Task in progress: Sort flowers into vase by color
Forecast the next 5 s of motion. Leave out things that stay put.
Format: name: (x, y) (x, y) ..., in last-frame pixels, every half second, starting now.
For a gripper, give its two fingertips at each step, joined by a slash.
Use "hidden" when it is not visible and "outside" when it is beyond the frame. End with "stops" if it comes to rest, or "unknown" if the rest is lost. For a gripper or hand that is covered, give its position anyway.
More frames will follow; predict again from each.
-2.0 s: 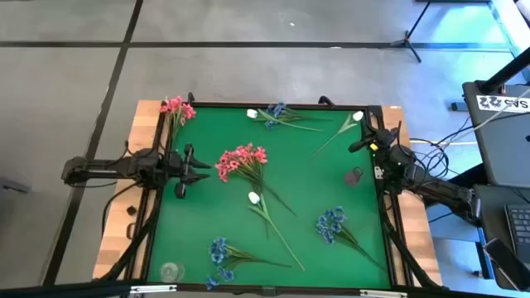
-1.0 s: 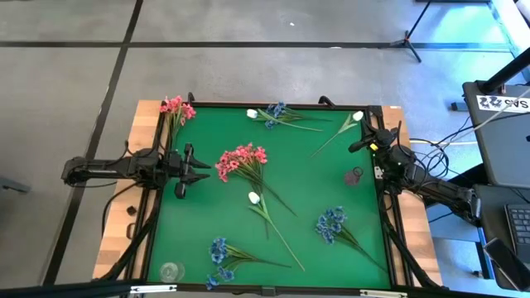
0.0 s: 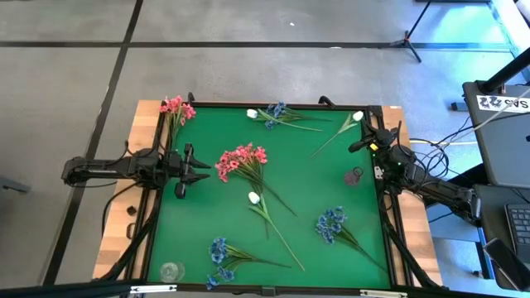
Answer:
robot's left gripper: (211, 169)/(209, 176) (211, 169)/(210, 176) (204, 159)/(201, 165) (221, 134)/(224, 139) (200, 124)/(206, 126) (180, 124)/(187, 125) (165, 126)/(172, 127) (172, 128)/(179, 127) (173, 128)/(179, 126) (176, 131)/(182, 129) (174, 130)/(175, 130)

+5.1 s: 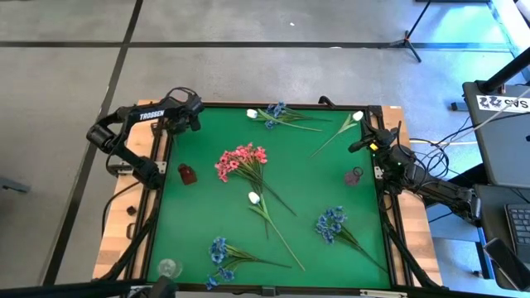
pink flower bunch: (175, 123) (202, 136) (229, 149) (256, 162) (240, 191) (237, 198) (236, 197) (237, 197) (238, 191) (230, 160) (196, 123)
robot's left gripper: (174, 130)/(174, 130) (193, 124)/(193, 124) (237, 130)/(237, 130) (250, 169)/(250, 169) (232, 198)/(233, 199) (224, 200)/(229, 206) (233, 197)/(238, 204) (231, 197)/(234, 203) (239, 195)/(239, 196) (219, 162)/(219, 163) (193, 128)/(193, 128)

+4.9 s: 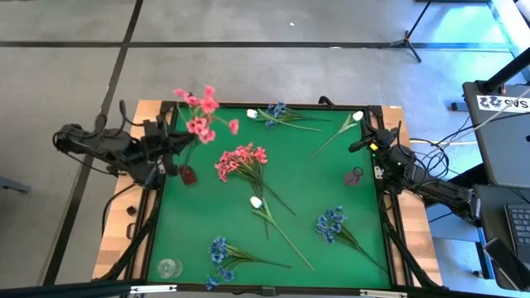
pink flower bunch: (199, 126) (184, 111) (170, 97) (179, 105) (188, 114) (188, 112) (188, 114) (196, 124) (196, 124) (194, 121) (192, 118)
robot's left gripper: (197, 133)/(197, 133) (180, 111)/(180, 111) (171, 105)/(172, 105) (191, 119)/(191, 119) (191, 122)/(191, 122) (187, 118)/(187, 118) (187, 121)/(187, 121) (189, 125)/(192, 127) (193, 130)/(195, 132) (197, 135)/(197, 135) (182, 127)/(182, 127)

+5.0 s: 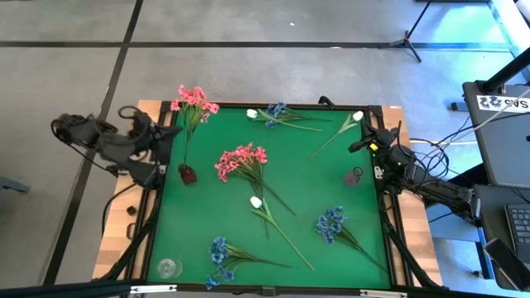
pink flower bunch: (192, 118) (192, 118) (192, 118) (192, 118) (192, 118) (192, 118) (189, 117) (181, 121) (172, 131) (166, 135) (161, 134)
robot's left gripper: (182, 127)/(182, 127) (163, 124)/(165, 125) (176, 126)/(179, 127) (191, 134)/(194, 138) (189, 124)/(196, 132) (193, 115)/(202, 122) (191, 113)/(193, 114) (183, 121)/(183, 121) (176, 138)/(176, 138) (170, 153)/(171, 160) (162, 141)/(165, 148)

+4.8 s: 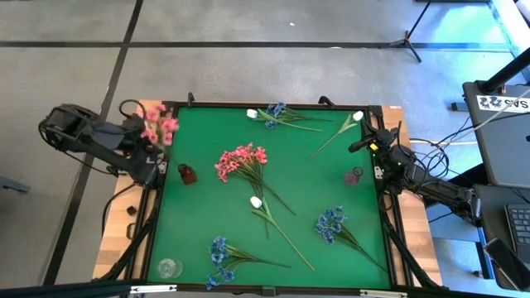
pink flower bunch: (161, 135) (159, 134) (154, 135) (142, 143) stops
robot's left gripper: (162, 144)/(164, 152) (161, 156)/(165, 160) (171, 168)/(175, 171) (194, 150)/(196, 152) (217, 121)/(218, 126) (244, 113)/(247, 120) (237, 110)/(241, 117) (233, 131)/(236, 139) stops
robot's right gripper: (361, 121)/(361, 121) (361, 121)/(361, 121) (361, 121)/(362, 120) (361, 121)/(361, 121) (361, 121)/(361, 121) (362, 116)/(362, 116) (324, 120)/(324, 120) (285, 130)/(286, 128) (267, 170)/(272, 160) (263, 186)/(268, 177) (263, 188)/(264, 182)

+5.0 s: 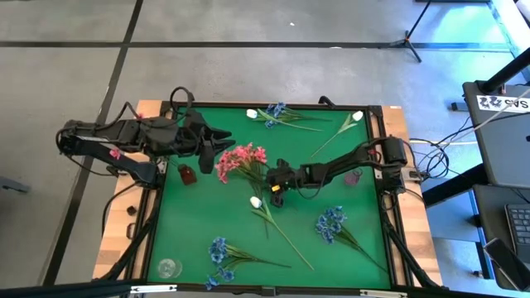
pink flower bunch: (246, 172) (252, 129) (259, 86) (254, 89) (244, 104) (241, 104) (240, 104) (237, 106) (216, 112) (197, 115) (183, 115)
robot's left gripper: (231, 134)/(234, 141) (212, 119)/(215, 126) (216, 110)/(218, 119) (250, 120)/(254, 131) (258, 116)/(262, 127) (261, 115)/(266, 127) (262, 116)/(265, 125) (261, 122)/(261, 122) (225, 123)/(225, 124) (199, 130)/(199, 130) (184, 126)/(184, 126)
robot's right gripper: (263, 188)/(264, 182) (251, 163)/(251, 163) (271, 108)/(271, 107) (265, 124)/(265, 124) (262, 127)/(262, 127) (260, 128)/(260, 128) (260, 128)/(260, 128) (258, 131)/(258, 128) (267, 127)/(269, 113) stops

